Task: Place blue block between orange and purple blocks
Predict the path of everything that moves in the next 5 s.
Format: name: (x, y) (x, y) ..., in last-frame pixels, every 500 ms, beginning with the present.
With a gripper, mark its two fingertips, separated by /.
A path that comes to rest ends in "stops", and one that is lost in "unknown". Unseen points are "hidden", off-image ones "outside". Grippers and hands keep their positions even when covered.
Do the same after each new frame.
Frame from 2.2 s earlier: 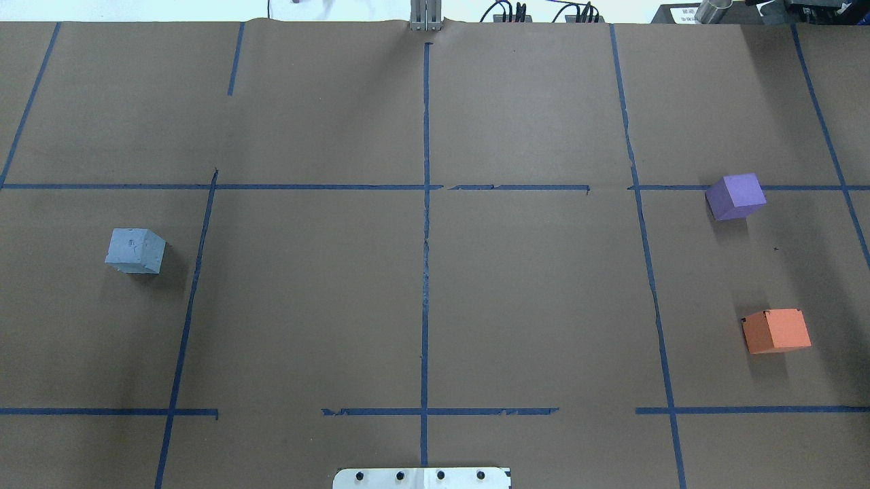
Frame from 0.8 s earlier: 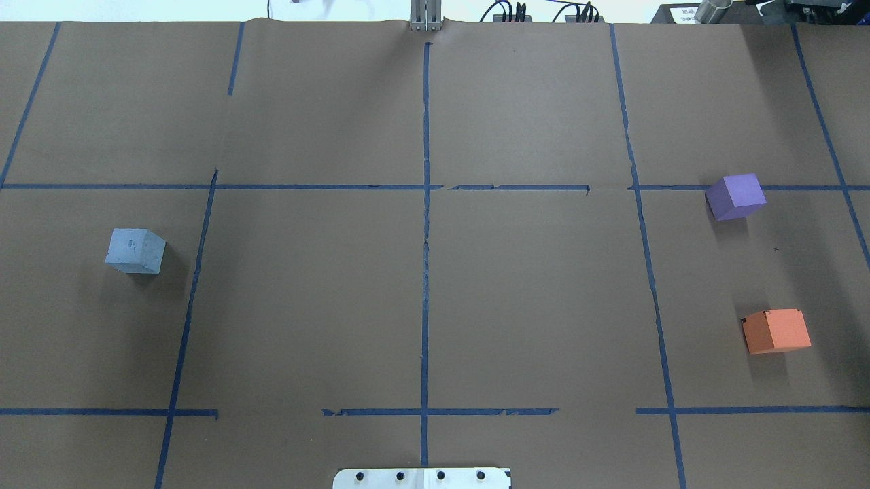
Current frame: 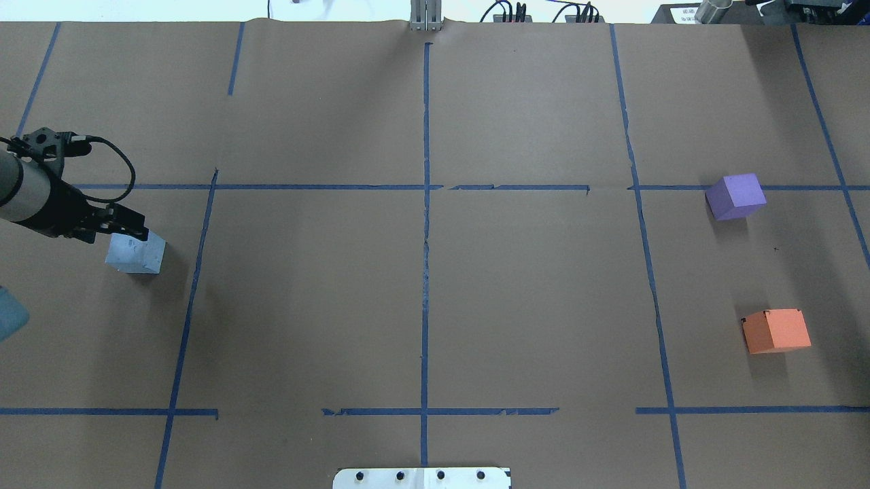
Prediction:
light blue block: (136, 251) (137, 251) (145, 248) (204, 213) (335, 221) (417, 245) stops
robot's left gripper: (98, 238)/(147, 236) (120, 250)/(169, 250) (135, 254)/(165, 254) (200, 217)/(226, 218) (327, 223)/(355, 222) (405, 248)/(433, 247) (391, 241)/(442, 238) (287, 186)/(342, 189) (49, 131)/(106, 143) outside outside
robot's right gripper: outside outside outside outside outside outside outside outside outside (787, 167)/(839, 160) (584, 197)/(639, 195)

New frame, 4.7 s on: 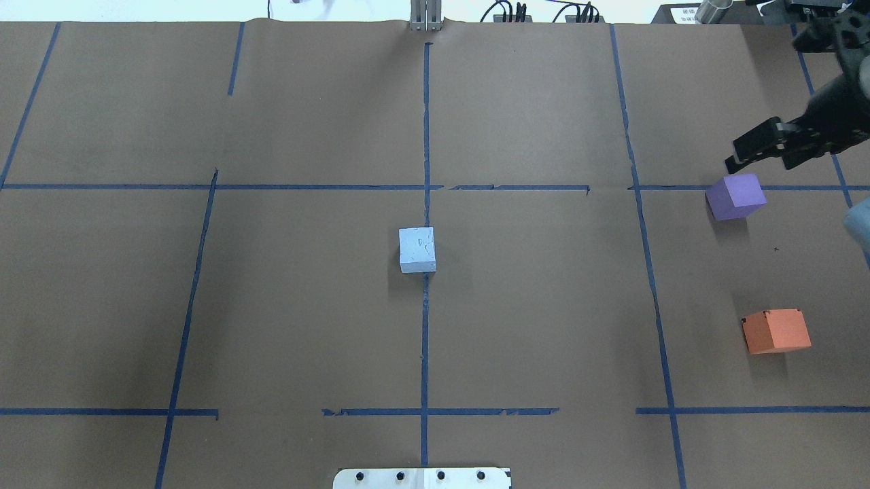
light blue block: (417, 250) (417, 250) (417, 250) (417, 250) (417, 250) (419, 248) (438, 218) (562, 203) (712, 225) (736, 242) (757, 258)
robot's right gripper: (725, 170)/(778, 165) (524, 208)/(580, 207) (407, 224)/(461, 225) (396, 246)/(448, 244) (391, 252)/(441, 250) (394, 252)/(439, 251) (421, 221)/(450, 222) (546, 201)/(574, 200) (695, 228)/(723, 225) (743, 256)/(770, 253) (733, 253)/(781, 248)

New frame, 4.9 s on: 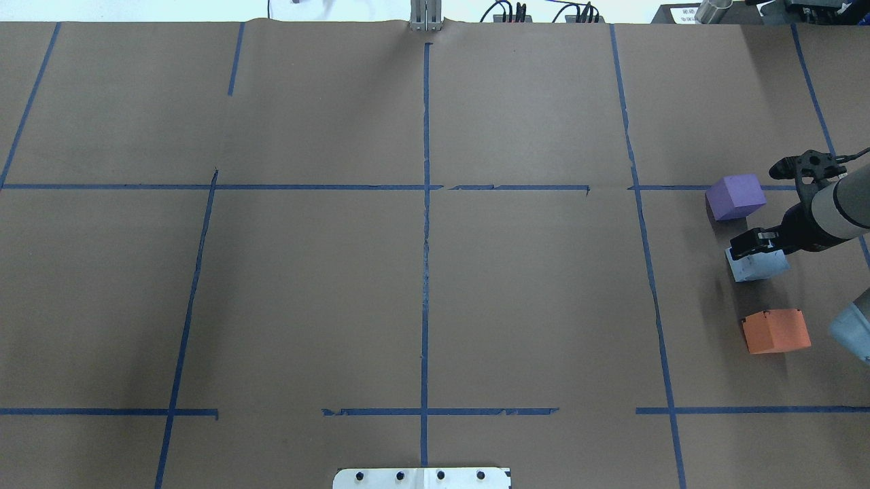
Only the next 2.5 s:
robot's right gripper: (733, 254)/(780, 249) (770, 226)/(819, 223) outside outside stops

